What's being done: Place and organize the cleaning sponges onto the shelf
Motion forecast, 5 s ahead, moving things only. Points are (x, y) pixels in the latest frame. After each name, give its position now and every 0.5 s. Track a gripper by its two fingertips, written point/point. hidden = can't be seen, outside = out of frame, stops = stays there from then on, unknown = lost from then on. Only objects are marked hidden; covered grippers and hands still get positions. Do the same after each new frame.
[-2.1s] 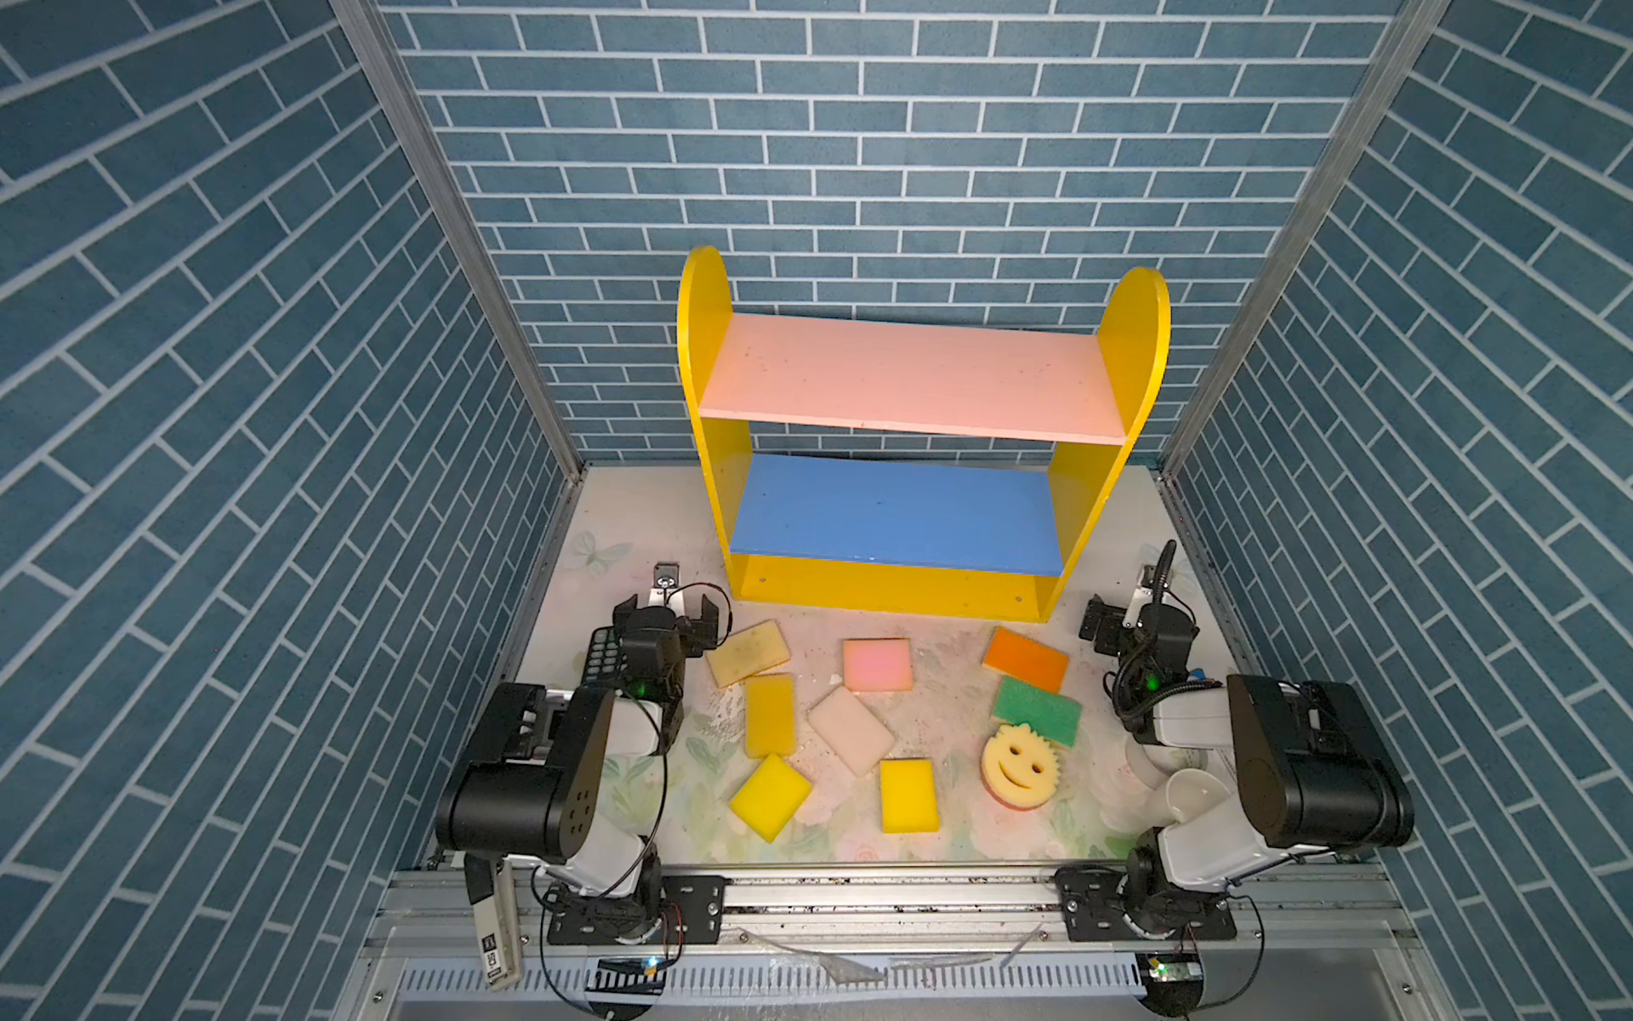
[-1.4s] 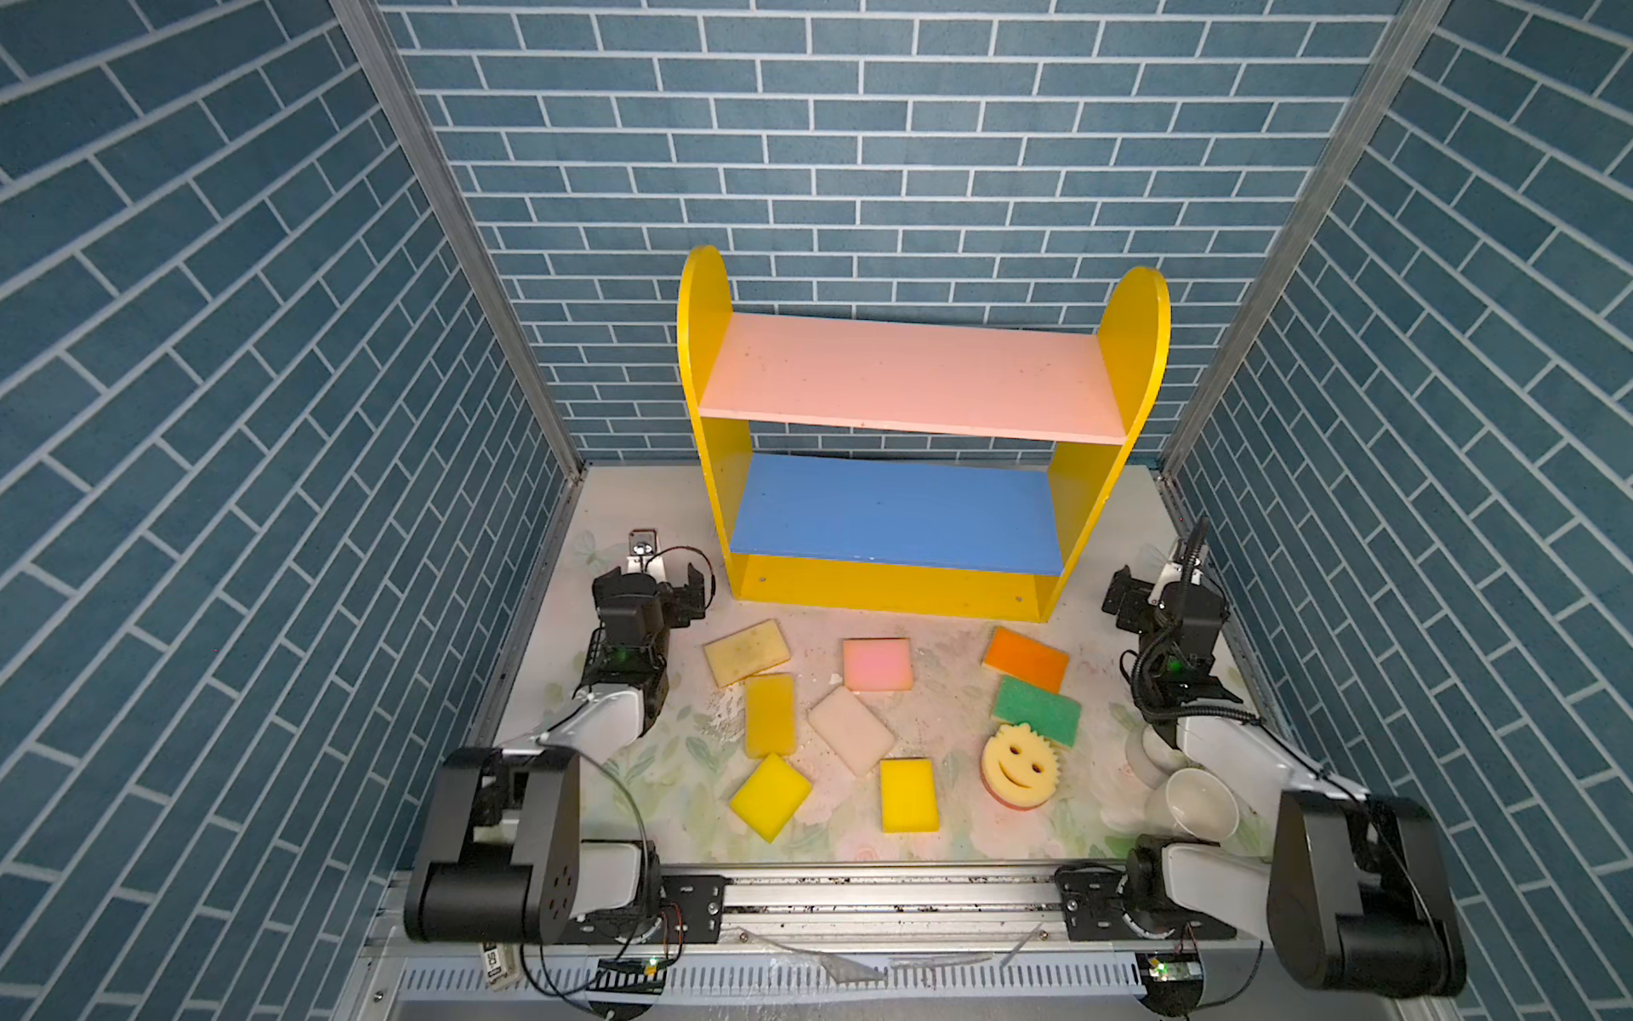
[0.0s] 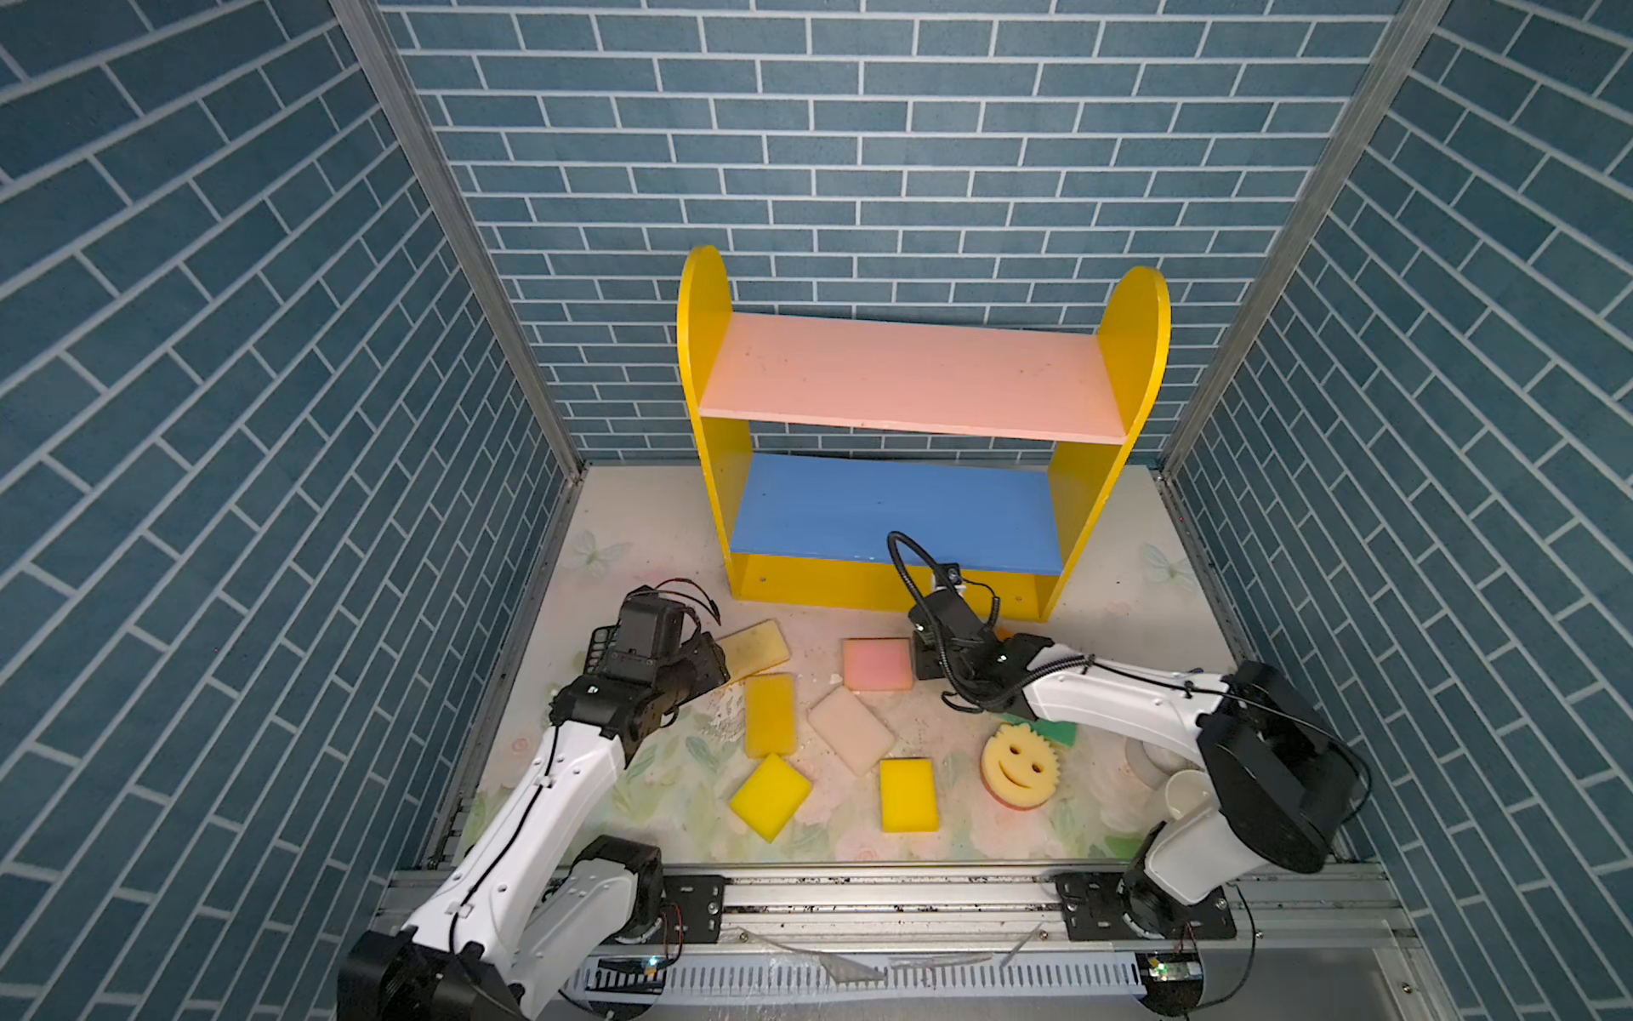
pink sponge: (878, 664) (878, 664) (878, 664) (878, 664) (875, 659) (865, 661) (860, 661) (850, 663) (840, 665) (832, 659) (827, 642)
pale beige sponge: (852, 730) (852, 730) (852, 730) (852, 730) (852, 730) (852, 730) (852, 733) (847, 745) (842, 758) stops
robot's left gripper: (685, 672)/(722, 653) (693, 670)/(734, 656) (742, 629)/(783, 621) (784, 617)/(820, 614) (809, 593)/(844, 591) (784, 616)/(820, 612) (763, 626)/(814, 620) (769, 640)/(822, 642) (778, 643)/(832, 646) (819, 668)/(831, 668) (825, 651)/(826, 650)
robot's right gripper: (928, 636)/(938, 635) (886, 637)/(901, 637) (907, 642)/(937, 645) (894, 651)/(922, 654) (888, 650)/(907, 653) (883, 649)/(893, 651) (881, 649)/(881, 649) (835, 664)/(835, 664) (830, 639)/(830, 639) (825, 633)/(825, 633) (835, 618)/(861, 602)

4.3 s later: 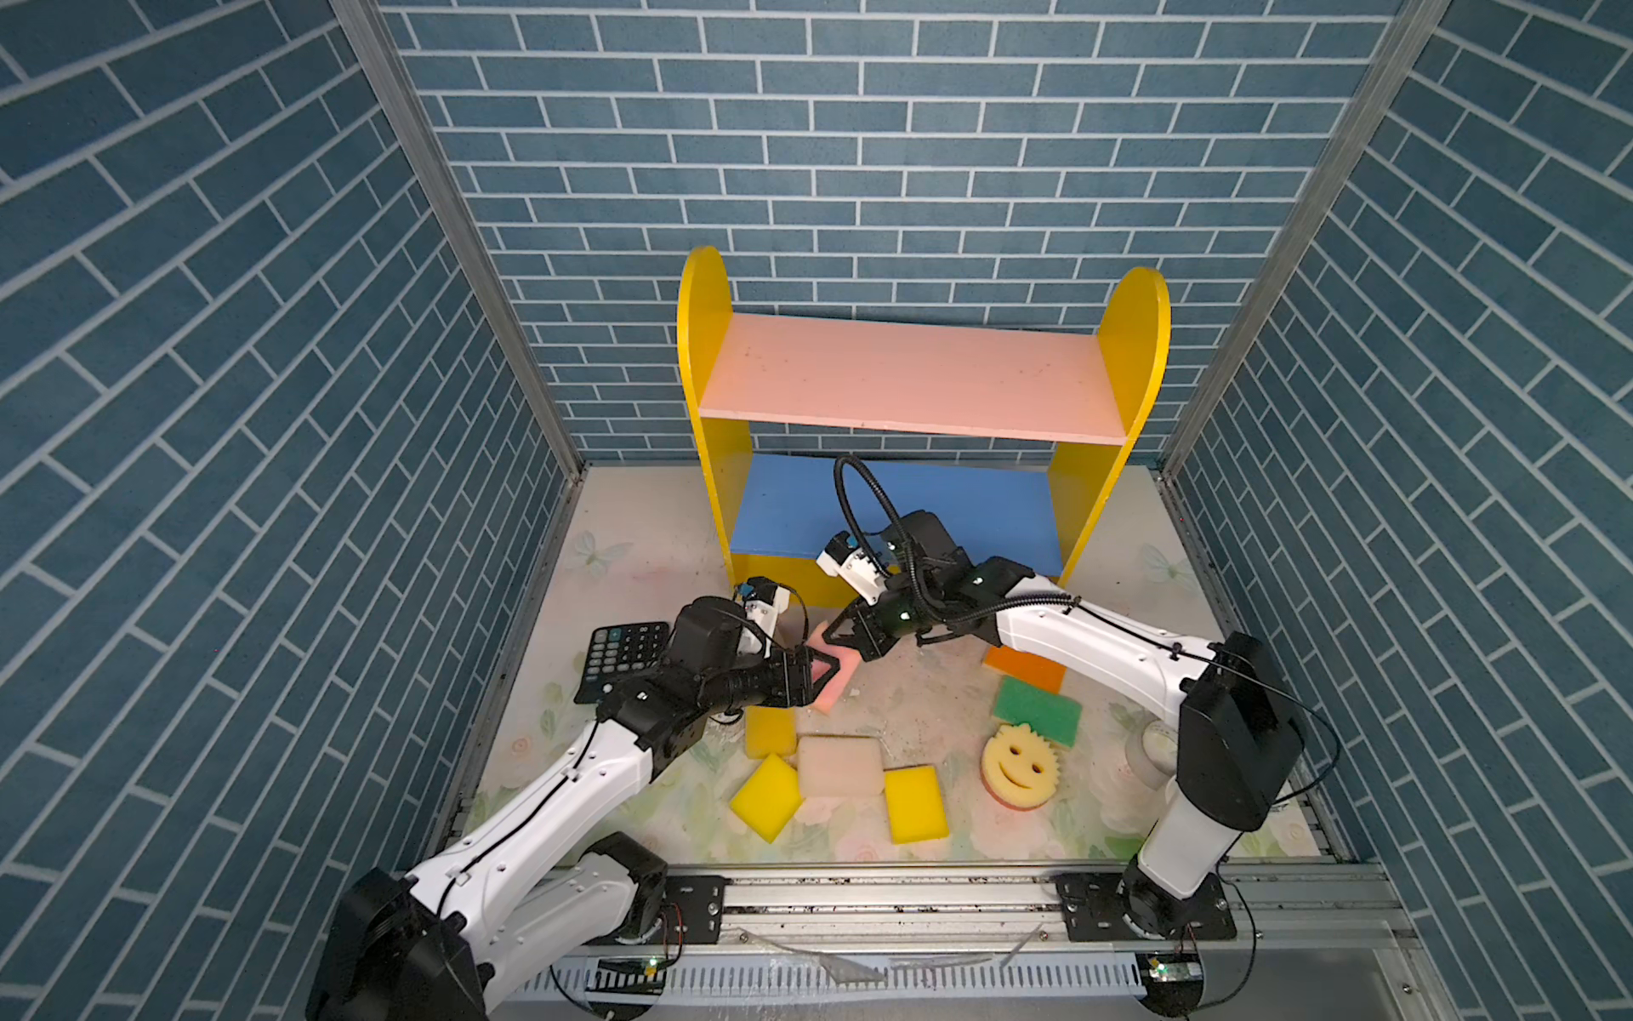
pink sponge: (834, 666) (829, 649) (812, 633) (799, 628) (792, 622) (794, 599) (795, 574) (793, 562) (801, 564) stops
robot's left gripper: (804, 663)/(838, 665) (828, 659)/(829, 659) (806, 640)/(807, 639) (796, 639)/(797, 639) (727, 652)/(775, 633) (673, 680)/(734, 659) (670, 691)/(732, 670) (670, 695)/(732, 674) (673, 696)/(735, 675) (678, 695)/(739, 674) (685, 687)/(745, 665)
robot's right gripper: (825, 639)/(825, 639) (822, 625)/(831, 618) (848, 618)/(878, 612) (800, 653)/(812, 652) (812, 647)/(812, 647) (814, 613)/(815, 613) (803, 584)/(803, 584) (797, 570)/(807, 572) (800, 569)/(824, 574) (823, 579)/(850, 585) (907, 626)/(934, 633)

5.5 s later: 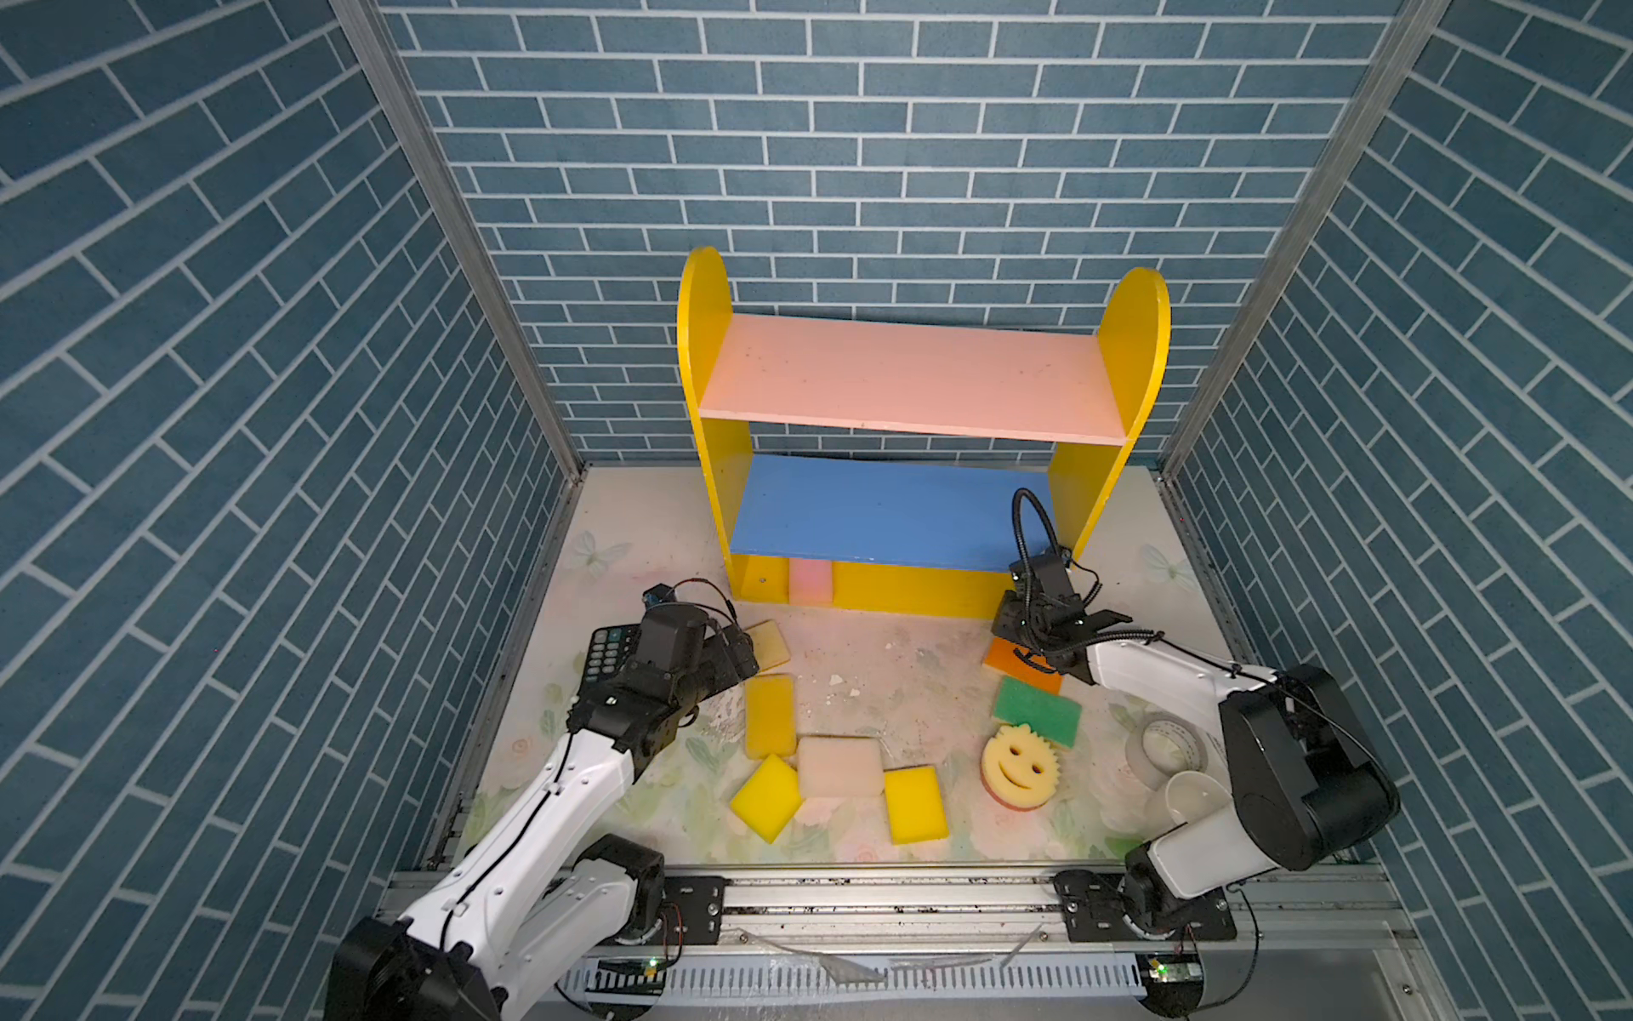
robot's left gripper: (695, 665)/(749, 639) (709, 641)/(761, 616) (718, 626)/(770, 605) (727, 644)/(775, 624) (712, 672)/(762, 651) (719, 681)/(768, 660) stops
robot's right gripper: (1000, 611)/(1027, 621) (1007, 591)/(1034, 598) (1012, 572)/(1038, 577) (937, 593)/(960, 594) (852, 615)/(868, 618) (843, 611)/(859, 618) (834, 584)/(846, 591) (828, 578)/(834, 584) (823, 579)/(832, 586) (818, 579)/(828, 587) (850, 591)/(863, 601)

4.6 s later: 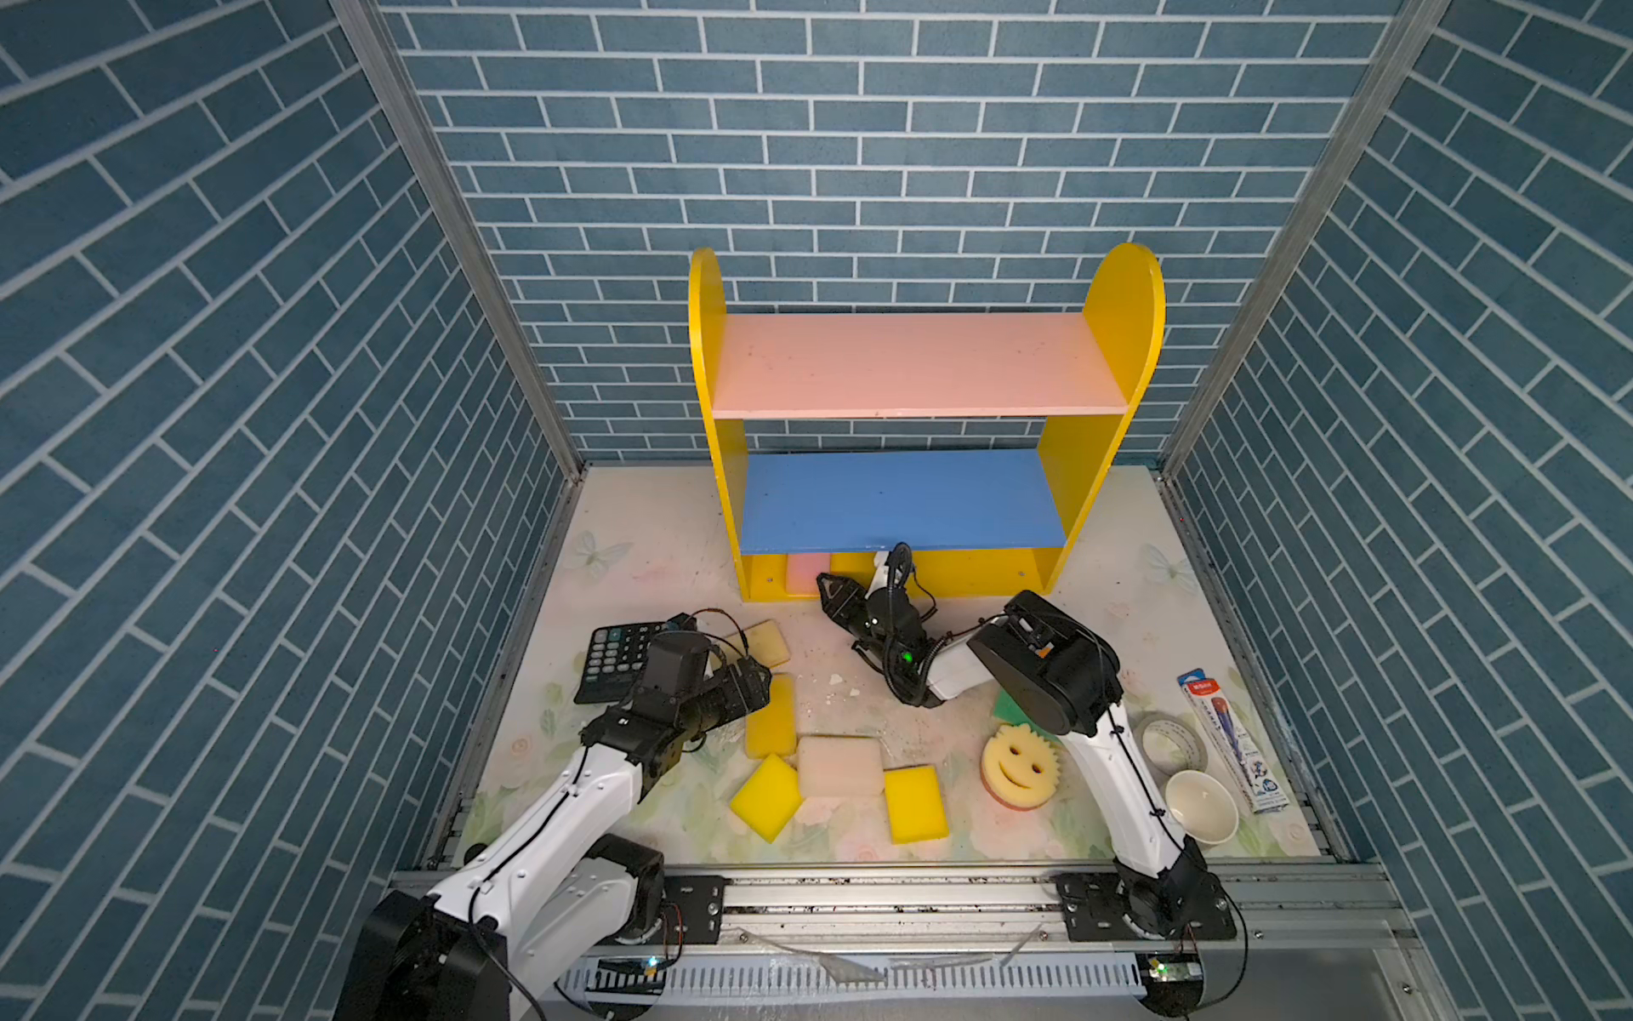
robot's right gripper: (818, 579)/(829, 587) (855, 595)/(868, 604) (845, 611)/(845, 611) (832, 620)/(832, 621) (828, 621)/(828, 622) (826, 623)/(827, 623) (816, 617)/(816, 617) (818, 600)/(818, 600) stops

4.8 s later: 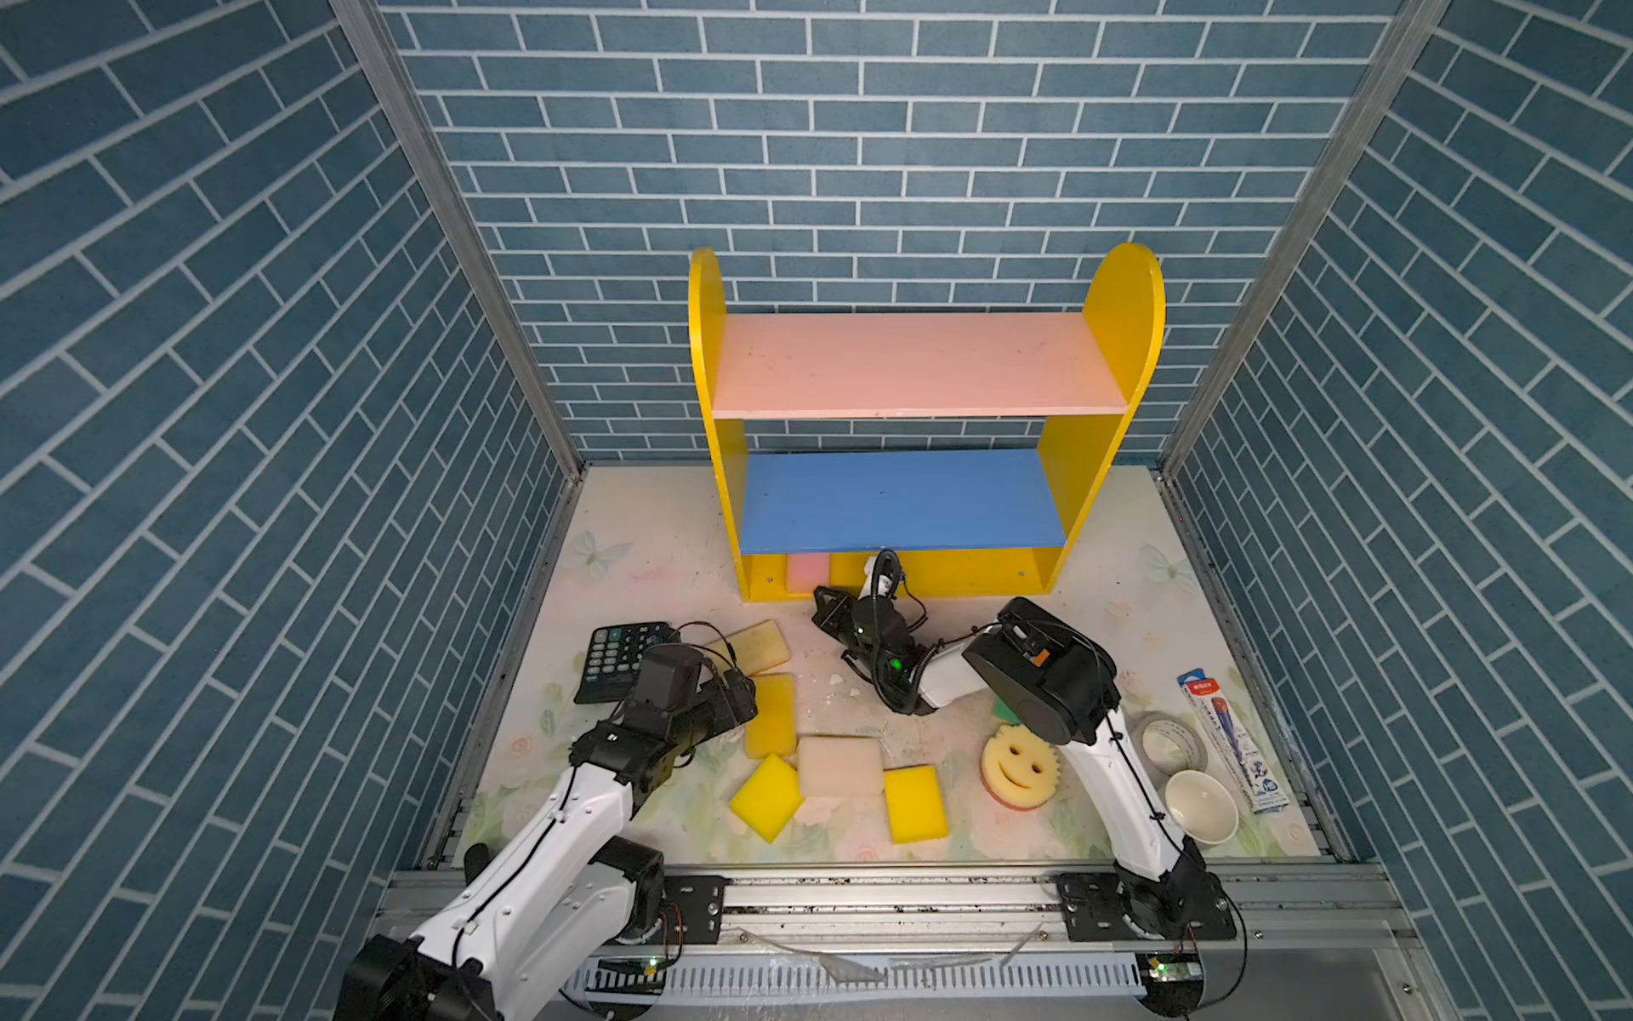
robot's right gripper: (819, 593)/(819, 593) (818, 591)/(818, 592) (833, 611)/(833, 611) (838, 650)/(861, 651) (822, 709)/(848, 686) (811, 768)/(832, 735) (808, 742)/(813, 735) (839, 689)/(839, 689) (875, 656)/(876, 655) (844, 731)/(872, 710) (849, 747)/(859, 741)

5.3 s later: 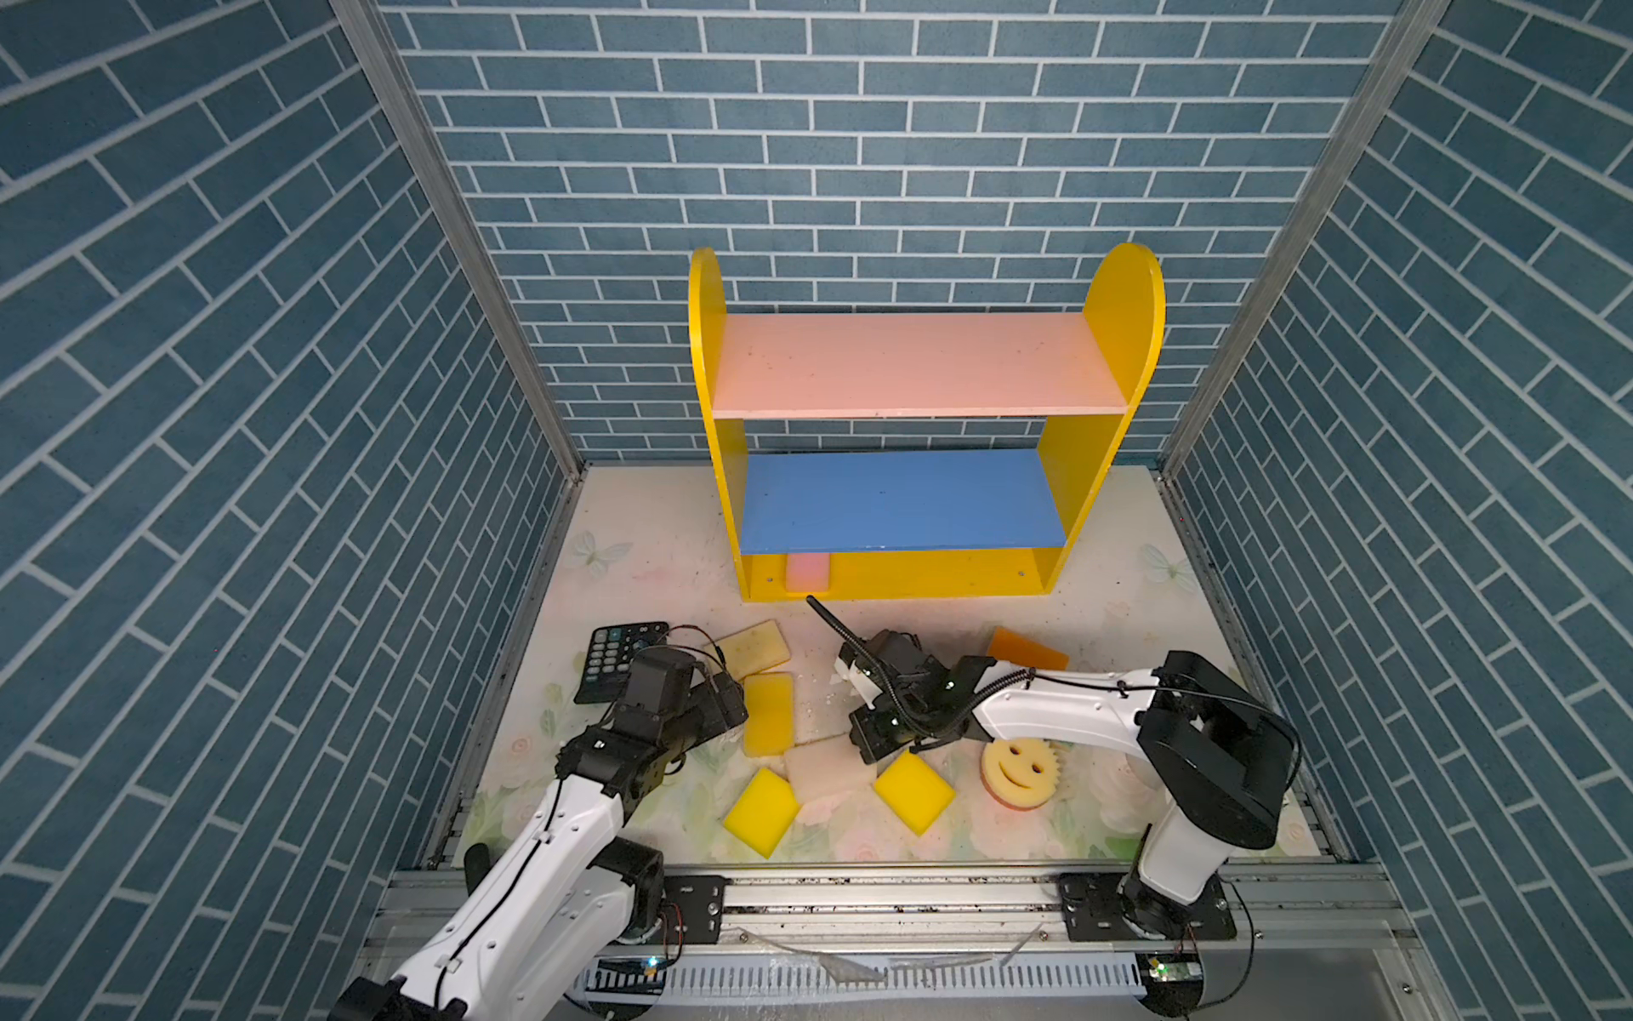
pale beige sponge: (827, 766) (842, 758) (842, 758) (838, 759) (851, 712) (875, 658) (901, 618) (891, 598) stops
robot's right gripper: (854, 738)/(854, 738) (884, 657)/(884, 657) (841, 730)/(868, 714) (848, 746)/(868, 734) (864, 706)/(865, 706) (898, 641)/(898, 641) (925, 622)/(925, 622) (909, 605)/(917, 619) (900, 603)/(911, 622) (891, 632)/(904, 647) (867, 618)/(878, 633)

